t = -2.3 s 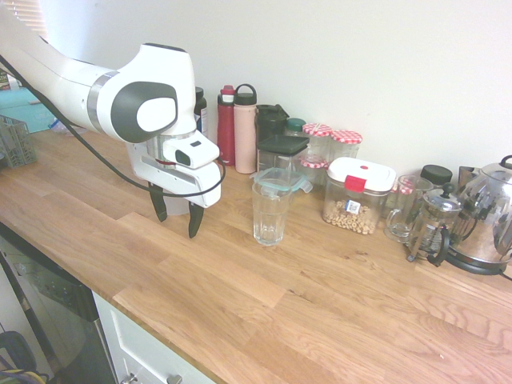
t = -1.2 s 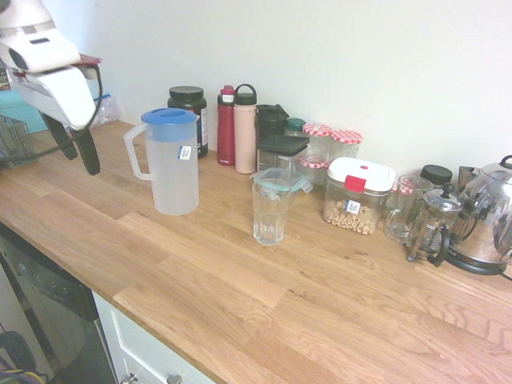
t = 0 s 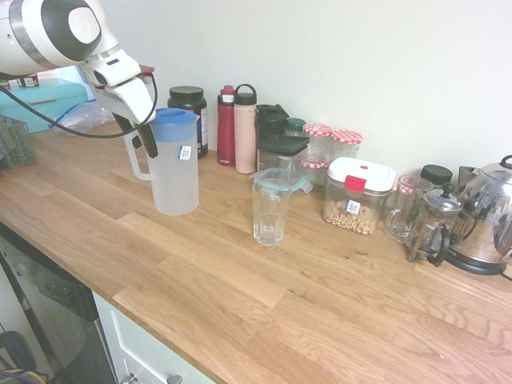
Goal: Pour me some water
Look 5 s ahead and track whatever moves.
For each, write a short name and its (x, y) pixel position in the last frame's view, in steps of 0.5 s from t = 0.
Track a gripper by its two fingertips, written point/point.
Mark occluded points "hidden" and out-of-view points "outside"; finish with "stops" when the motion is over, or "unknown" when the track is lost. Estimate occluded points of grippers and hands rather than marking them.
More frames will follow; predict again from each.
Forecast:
translucent pitcher with blue lid: (170, 162) (170, 162) (169, 161) (162, 154) (150, 153) (164, 172) (220, 197) (277, 223) (294, 221) (308, 218) (316, 212)
gripper: (155, 152)/(137, 142) (147, 148)/(136, 142) (146, 148)/(142, 146) (145, 144)/(143, 144) (118, 128)/(115, 128) (140, 154)/(135, 154) (207, 209)/(202, 210) (289, 193)/(285, 195) (311, 162)/(308, 164) (306, 162)/(303, 164) (316, 157)/(313, 159)

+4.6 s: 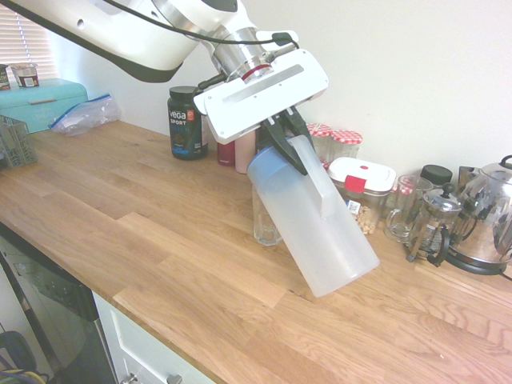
translucent pitcher with blue lid: (311, 217) (317, 211) (315, 208) (314, 211) (310, 207) (297, 211) (280, 224) (247, 220) (162, 166) (110, 137) (130, 142)
gripper: (306, 162)/(303, 164) (315, 154)/(312, 156) (311, 146)/(309, 148) (315, 154)/(312, 156) (315, 156)/(312, 158) (323, 144)/(320, 146) (315, 189)/(310, 190) (270, 221)/(266, 220) (168, 163)/(165, 163) (79, 139)/(78, 139) (118, 147)/(116, 147)

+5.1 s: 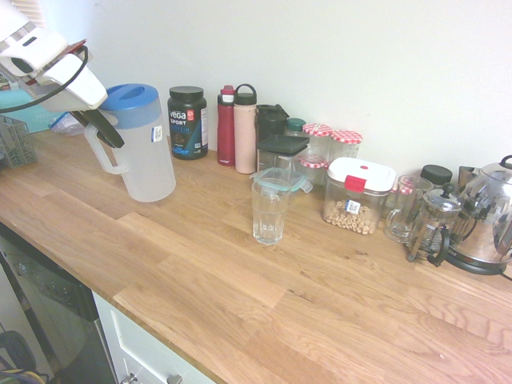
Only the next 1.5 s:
translucent pitcher with blue lid: (137, 142) (141, 148) (153, 155) (154, 156)
gripper: (119, 142)/(117, 142) (119, 143)/(118, 143) (135, 150)/(134, 150) (137, 147)/(135, 147)

